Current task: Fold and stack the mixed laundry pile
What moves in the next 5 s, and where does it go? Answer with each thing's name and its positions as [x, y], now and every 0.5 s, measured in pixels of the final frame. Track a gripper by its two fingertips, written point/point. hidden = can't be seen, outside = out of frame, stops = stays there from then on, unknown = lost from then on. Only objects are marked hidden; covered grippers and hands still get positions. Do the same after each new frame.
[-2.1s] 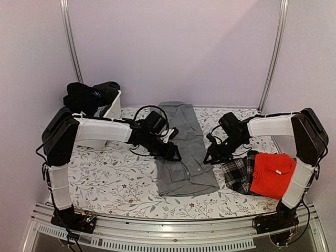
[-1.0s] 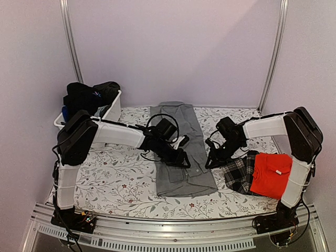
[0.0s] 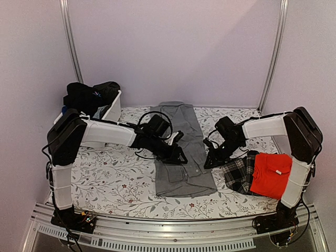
grey button-up shirt: [181, 150] [181, 150] [181, 150] [181, 150] [181, 150] [181, 151] [180, 151] [179, 153] [177, 154] stops
robot's left gripper: [180, 162]/[186, 162] [179, 159]/[184, 156] [186, 165]/[191, 161] [185, 169]/[189, 164] [187, 167]/[188, 166] [184, 166]/[184, 166] [174, 171]/[184, 165] [160, 178]/[168, 175] [154, 183]/[160, 181] [139, 194]/[148, 192] [150, 195]/[155, 194]
robot's right gripper: [205, 168]/[207, 168] [205, 170]/[207, 170] [206, 171]/[207, 171] [205, 172]/[207, 172] [205, 172]/[207, 172] [205, 165]/[209, 166] [205, 166]/[211, 167] [205, 180]/[211, 180] [193, 194]/[198, 193] [206, 200]/[213, 200] [201, 201]/[205, 201]

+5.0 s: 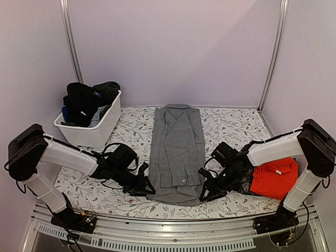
grey button-up shirt: [177, 156] [177, 156] [176, 141] [175, 134] [173, 130] [173, 131] [173, 131] [174, 132] [172, 132] stops
robot's left gripper: [149, 195]/[155, 193] [153, 195]/[153, 195] [156, 159]/[156, 159] [155, 133]/[155, 133] [155, 127]/[155, 127] [149, 126]/[157, 119] [141, 114]/[151, 106] [156, 147]/[165, 139] [147, 152]/[157, 145] [138, 137]/[148, 130] [145, 146]/[154, 138]
robot's right gripper: [201, 200]/[206, 200] [204, 195]/[204, 195] [200, 158]/[200, 158] [199, 131]/[199, 131] [198, 128]/[198, 128] [197, 125]/[205, 129] [180, 112]/[188, 117] [178, 146]/[184, 154] [181, 147]/[188, 154] [174, 132]/[180, 139] [172, 142]/[178, 149]

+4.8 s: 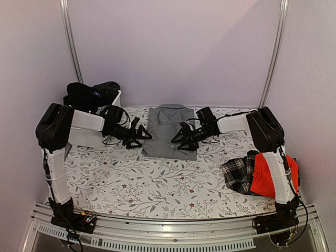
grey button-up shirt: [171, 132] [171, 132] [169, 134] [168, 134] [168, 135] [169, 135] [169, 136] [169, 139] [169, 154] stops
robot's left gripper: [142, 145]/[152, 138] [150, 148]/[158, 141] [143, 158]/[147, 155] [144, 139]/[150, 135] [164, 159]/[172, 151] [153, 153]/[161, 144] [153, 128]/[161, 121] [155, 140]/[162, 134] [153, 160]/[160, 156] [146, 146]/[160, 158] [165, 184]/[167, 199]
robot's right gripper: [172, 143]/[178, 149] [173, 143]/[179, 150] [173, 143]/[179, 150] [173, 132]/[179, 139] [174, 146]/[179, 157] [181, 146]/[186, 156] [188, 119]/[192, 125] [182, 137]/[184, 140] [187, 161]/[190, 164] [176, 136]/[177, 137] [168, 158]/[170, 158]

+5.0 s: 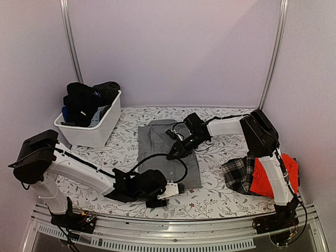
grey button-up shirt: [168, 155] [169, 153] [168, 165] [168, 175] [168, 174] [168, 166] [169, 164] [169, 163] stops
robot's left gripper: [166, 185]/[168, 199] [167, 181]/[167, 181] [167, 178]/[167, 178] [166, 183]/[166, 184] [166, 169]/[166, 169] [162, 147]/[162, 148] [166, 144]/[166, 145] [158, 124]/[164, 134] [137, 141]/[144, 141] [143, 150]/[146, 148] [147, 140]/[147, 140]
robot's right gripper: [168, 158]/[170, 159] [168, 160]/[169, 160] [171, 187]/[173, 186] [170, 171]/[175, 170] [167, 143]/[173, 142] [168, 151]/[174, 150] [171, 151]/[177, 150] [194, 123]/[201, 127] [187, 135]/[194, 137] [189, 147]/[192, 147] [194, 146]/[194, 146]

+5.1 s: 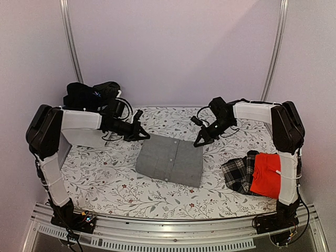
grey button-up shirt: [171, 160] [175, 158] [176, 158] [179, 155] [179, 157] [173, 156] [168, 153] stops
robot's left gripper: [149, 137]/[149, 137] [159, 136]/[159, 136] [156, 137]/[156, 137] [163, 133]/[163, 133] [159, 143]/[159, 143] [150, 134]/[150, 134] [149, 137]/[151, 137] [135, 107]/[146, 104] [164, 132]/[171, 126] [153, 136]/[161, 129] [154, 152]/[160, 146]
robot's right gripper: [196, 146]/[196, 146] [201, 149]/[201, 149] [199, 145]/[199, 145] [205, 146]/[205, 146] [199, 145]/[199, 145] [194, 134]/[194, 134] [192, 142]/[193, 142] [193, 111]/[206, 113] [170, 128]/[177, 136] [179, 134]/[184, 144] [169, 141]/[173, 151]

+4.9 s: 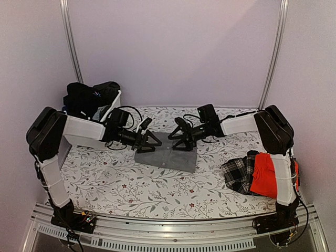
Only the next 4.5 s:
grey button-up shirt: [167, 152] [167, 151] [168, 151] [168, 151] [171, 152] [175, 155] [176, 155] [189, 149] [223, 133] [257, 123]
robot's left gripper: [154, 149]/[160, 144] [144, 150]/[153, 147] [172, 152]/[179, 167] [186, 165]/[188, 174] [197, 162]/[197, 162] [200, 154]/[200, 154] [203, 154]/[203, 154] [191, 139]/[202, 156] [177, 133]/[191, 147] [165, 136]/[180, 147]
robot's right gripper: [170, 138]/[174, 148] [181, 147]/[186, 157] [198, 135]/[204, 145] [204, 144]/[211, 155] [205, 143]/[214, 158] [197, 145]/[204, 160] [193, 151]/[194, 155] [201, 143]/[201, 144] [234, 125]/[234, 125] [261, 111]/[261, 110]

